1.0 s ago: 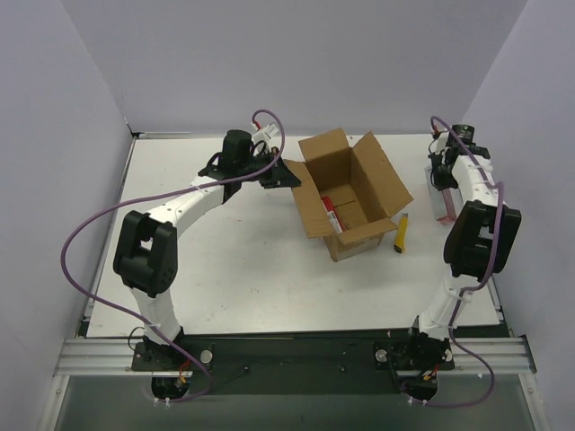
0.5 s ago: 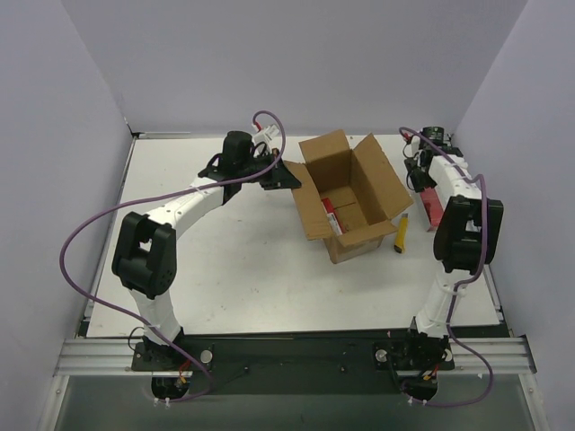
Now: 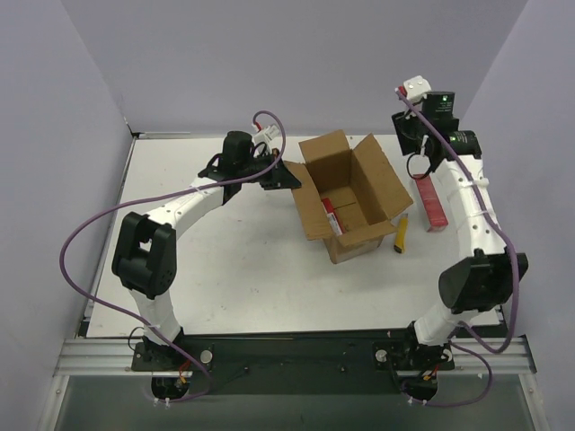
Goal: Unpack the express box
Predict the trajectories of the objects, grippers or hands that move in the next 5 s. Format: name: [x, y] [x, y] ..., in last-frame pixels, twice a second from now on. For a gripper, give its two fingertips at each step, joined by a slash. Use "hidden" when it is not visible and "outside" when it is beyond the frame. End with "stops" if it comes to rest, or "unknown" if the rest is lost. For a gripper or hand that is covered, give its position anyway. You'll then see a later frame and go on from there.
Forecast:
open cardboard box: [349, 199] [345, 211] [343, 214] stops
long red and white carton: [335, 222] [333, 237] [333, 241] [331, 240] [329, 238] [328, 238] [326, 237] [326, 231] [333, 220] [367, 181] [409, 145]
robot's left gripper: [300, 184]/[300, 184] [298, 199]/[298, 199] [297, 201]/[297, 201] [297, 200]/[297, 200] [296, 198]/[296, 198] stops
robot's right gripper: [406, 142]/[419, 136] [325, 217]/[336, 210] [325, 229]/[336, 224] [327, 228]/[334, 226] [328, 223]/[328, 223] [316, 226]/[341, 219] [316, 242]/[328, 239] [324, 234]/[325, 234] [330, 221]/[331, 220] [341, 177]/[342, 177] [416, 139]/[417, 139]

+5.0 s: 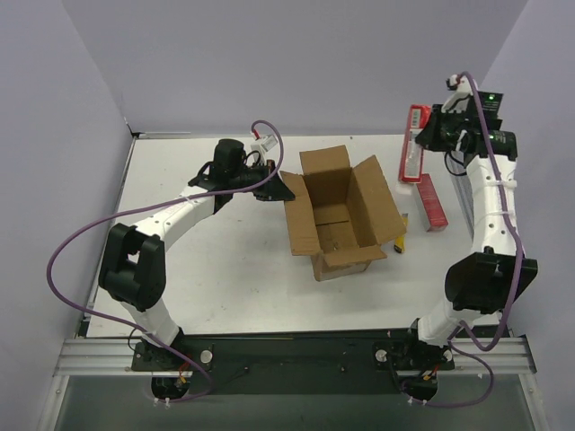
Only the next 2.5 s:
open cardboard box: [341, 214] [340, 214] [340, 214] [340, 214] [340, 213] [342, 199]
long red and white carton: [413, 145] [447, 177] [421, 189] [413, 210] stops
robot's left gripper: [294, 196]/[294, 196] [293, 197]/[293, 197] [292, 198]/[292, 198] [293, 198]/[293, 198] [293, 197]/[293, 197] [284, 158]/[299, 169]
robot's right gripper: [417, 139]/[417, 139] [449, 171]/[450, 171] [422, 183]/[423, 182] [414, 200]/[427, 197] [415, 175]/[441, 174] [402, 161]/[441, 157]

